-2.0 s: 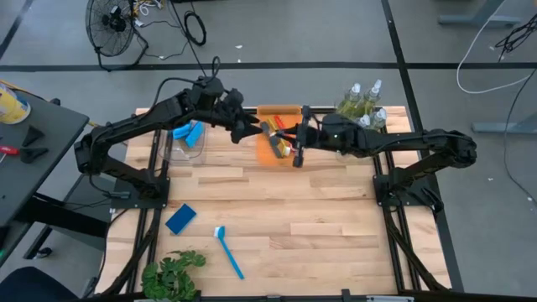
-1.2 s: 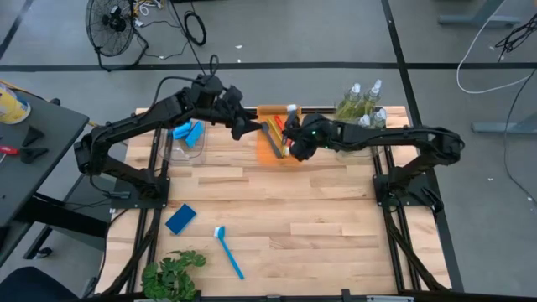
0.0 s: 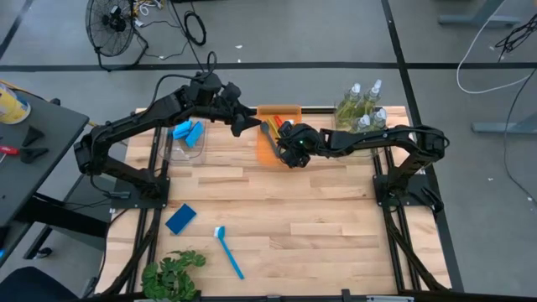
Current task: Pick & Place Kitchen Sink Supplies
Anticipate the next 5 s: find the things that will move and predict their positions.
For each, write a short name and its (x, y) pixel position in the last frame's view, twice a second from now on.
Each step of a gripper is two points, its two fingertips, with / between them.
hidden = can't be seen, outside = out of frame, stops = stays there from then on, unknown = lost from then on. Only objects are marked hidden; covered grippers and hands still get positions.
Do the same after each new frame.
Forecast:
gray dish brush: (284, 140) (284, 140) (284, 137) (282, 137) (277, 137) (271, 136) stops
robot's left gripper: (256, 114)/(261, 123) (242, 125)/(246, 137) (225, 137)/(228, 150) (216, 142)/(220, 154) (216, 142)/(220, 154) (216, 142)/(220, 154) (218, 149)/(220, 161) (222, 165)/(221, 179) (220, 196)/(210, 212) (222, 224)/(210, 240) (227, 238)/(213, 250)
robot's right gripper: (279, 144)/(279, 144) (279, 144)/(279, 144) (279, 137)/(279, 136) (279, 135)/(279, 134) (280, 138)/(278, 130) (282, 137)/(280, 124) (274, 158)/(272, 144) (269, 175)/(271, 160) (268, 185)/(269, 169) (268, 189)/(269, 174) (270, 190)/(271, 175)

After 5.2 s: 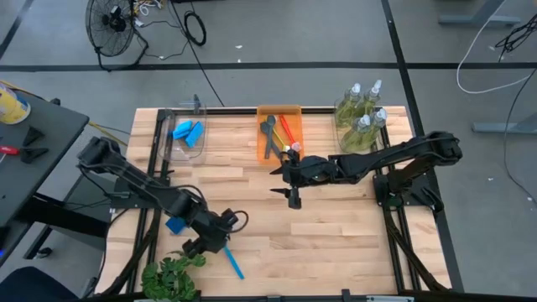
blue dish brush: (228, 251) (228, 251) (228, 251) (229, 250) (232, 246) (235, 242) (244, 222) (259, 178) (269, 140) (276, 110) (277, 111)
robot's left gripper: (229, 239)/(215, 251) (237, 239)/(224, 251) (237, 240)/(223, 251) (234, 239)/(221, 249) (229, 242)/(225, 246) (227, 243)/(226, 243) (237, 220)/(236, 221) (250, 176)/(249, 177) (266, 136)/(266, 138) (269, 110)/(269, 112) (269, 113)/(270, 114)
robot's right gripper: (271, 190)/(271, 175) (299, 182)/(298, 171) (324, 169)/(323, 157) (323, 166)/(323, 155) (323, 167)/(322, 155) (323, 167)/(322, 155) (322, 165)/(322, 153) (322, 161)/(322, 149) (323, 146)/(326, 136) (316, 147)/(320, 138) (309, 144)/(314, 134)

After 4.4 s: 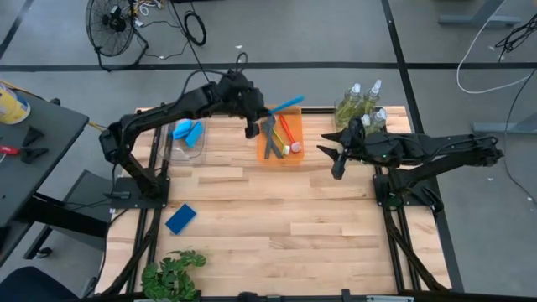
blue dish brush: (276, 110) (277, 110) (278, 116) (279, 125) (277, 132) (275, 139) stops
robot's left gripper: (270, 114)/(270, 115) (268, 111)/(269, 112) (275, 122)/(276, 123) (278, 133)/(279, 134) (274, 133)/(276, 134) (272, 134)/(280, 136) (272, 125)/(278, 130) (252, 142)/(254, 152) (222, 181)/(219, 192) (200, 198)/(197, 210) (189, 199)/(187, 211)
robot's right gripper: (318, 146)/(322, 136) (309, 145)/(314, 135) (309, 144)/(315, 134) (310, 142)/(316, 133) (310, 142)/(316, 133) (310, 142)/(316, 133) (310, 143)/(315, 133) (309, 145)/(313, 135) stops

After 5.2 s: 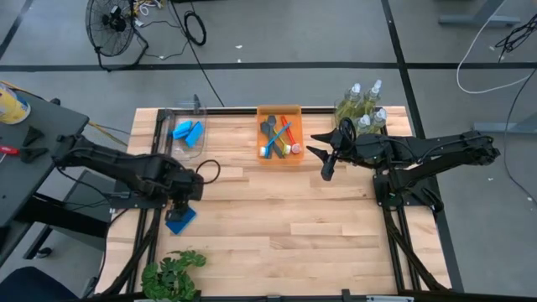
dark blue sponge: (180, 219) (180, 219) (180, 219) (180, 219) (180, 219) (180, 220) (182, 220) (186, 219) (190, 219) (195, 197) (192, 163)
robot's left gripper: (191, 199)/(188, 211) (188, 206)/(184, 217) (189, 200)/(194, 208) (177, 203)/(186, 208) (179, 203)/(187, 208) (178, 205)/(186, 210) (180, 209)/(186, 214) (183, 213)/(183, 213) (188, 211)/(188, 211) (196, 191)/(197, 191) (186, 144)/(186, 144)

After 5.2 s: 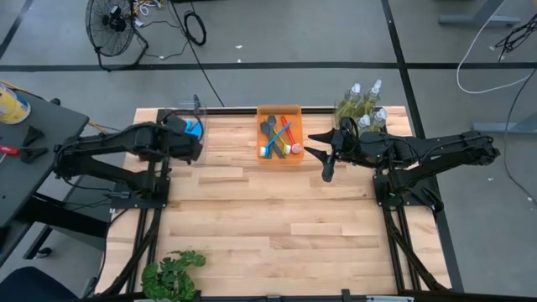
dark blue sponge: (190, 152) (179, 135) (176, 128) (176, 125) (179, 127) (182, 135) (180, 140) (180, 137) (185, 139) (191, 141) (194, 142)
robot's left gripper: (181, 136)/(182, 136) (170, 122)/(170, 122) (168, 113)/(168, 113) (170, 110)/(170, 110) (175, 114)/(175, 114) (180, 122)/(180, 122) (178, 129)/(179, 130) (175, 127)/(183, 131) (182, 135)/(193, 140) (183, 136)/(194, 141) (197, 142)/(205, 146)

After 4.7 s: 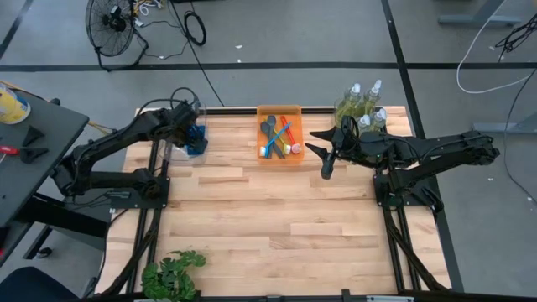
robot's left gripper: (189, 141)/(199, 145) (207, 139)/(213, 142) (227, 138)/(227, 139) (236, 148)/(236, 148) stops
robot's right gripper: (305, 144)/(310, 134) (303, 150)/(305, 141) (304, 145)/(307, 135) (304, 149)/(306, 141) (304, 151)/(304, 150) (302, 152)/(302, 152) (298, 160)/(298, 159) (316, 169)/(316, 169) (326, 173)/(326, 173) (331, 179)/(331, 179) (334, 181)/(334, 180)

